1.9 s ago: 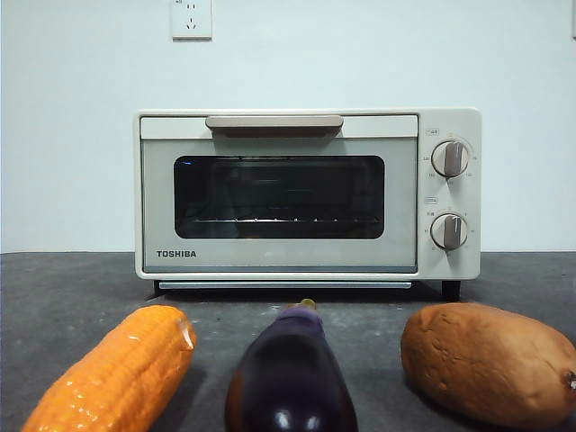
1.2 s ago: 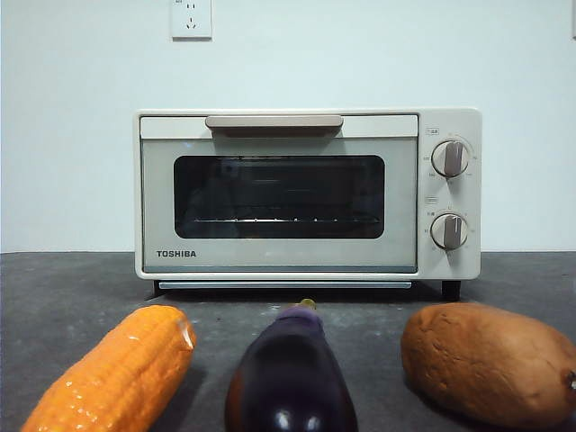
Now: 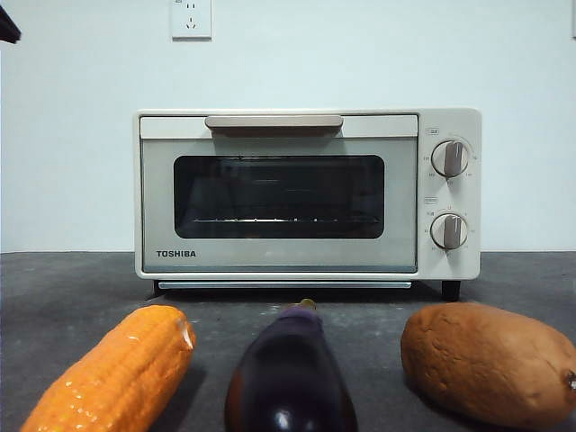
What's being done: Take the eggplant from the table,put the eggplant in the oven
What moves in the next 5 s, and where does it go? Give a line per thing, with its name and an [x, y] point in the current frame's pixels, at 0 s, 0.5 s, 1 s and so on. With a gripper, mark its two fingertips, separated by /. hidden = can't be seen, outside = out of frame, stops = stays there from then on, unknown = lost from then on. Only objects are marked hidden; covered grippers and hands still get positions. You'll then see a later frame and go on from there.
purple eggplant: [291, 382] [291, 382] [291, 382] [291, 382] [301, 381] [455, 11] hidden hidden hidden hidden [380, 89]
oven door with glass window: [279, 193] [279, 193] [279, 193] [279, 193] [279, 193] [279, 193] [279, 193] [279, 196] [274, 242] [273, 273] [273, 291]
left gripper: [15, 41]/[20, 35] [38, 42]/[42, 35] [43, 41]/[48, 34] [43, 42]/[48, 35] [44, 42]/[49, 35] [99, 40]/[104, 34] [248, 70]/[253, 65] [272, 119]/[279, 118] [243, 142]/[252, 140] [136, 156]/[143, 154] [32, 179]/[39, 173]
right gripper: outside outside [331, 20]/[415, 108] [236, 278]/[348, 299] [232, 384]/[317, 378] outside outside outside outside outside [280, 147]/[293, 138]

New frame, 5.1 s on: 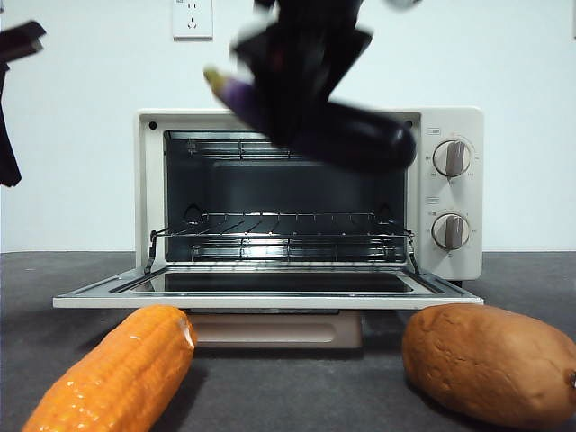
purple eggplant: [321, 129] [325, 194] [326, 205] [326, 205] [326, 205] [326, 205] [326, 205] [325, 201] [321, 197] [315, 197] [310, 198]
oven door with glass window: [273, 291] [273, 291] [273, 291] [273, 291] [273, 291] [273, 291] [273, 288] [274, 265] [277, 216] [279, 199] [280, 193]
left gripper: [12, 185]/[20, 179] [27, 173]/[35, 166] [38, 170]/[46, 164] [39, 176]/[47, 170] [33, 247]/[41, 241] [55, 335]/[64, 328] [79, 338]/[88, 331] [97, 291]/[103, 283] [125, 214]/[129, 207] [139, 145]/[143, 140] [93, 79]/[98, 73]
right gripper: [280, 147]/[293, 138] [292, 214]/[301, 204] [281, 226]/[294, 215] [254, 215]/[268, 202] [291, 131]/[297, 121] outside outside outside outside outside [549, 177]/[544, 169]

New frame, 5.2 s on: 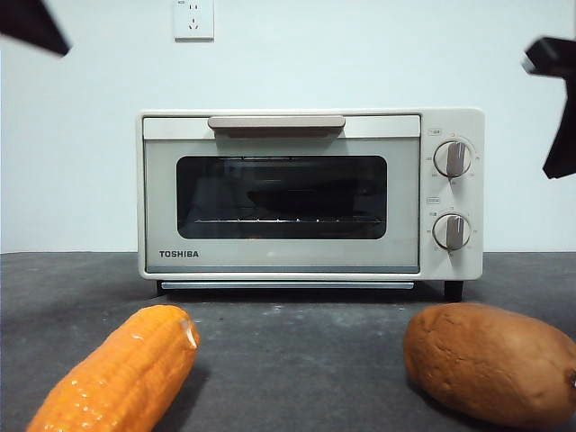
left gripper: [63, 55]/[68, 49] [21, 139]/[29, 130] outside outside outside outside outside outside outside outside outside
right gripper: [549, 177]/[544, 169] [560, 178]/[555, 169] [562, 178]/[558, 169] [562, 177]/[557, 168] [562, 176]/[557, 167] outside outside outside outside outside outside

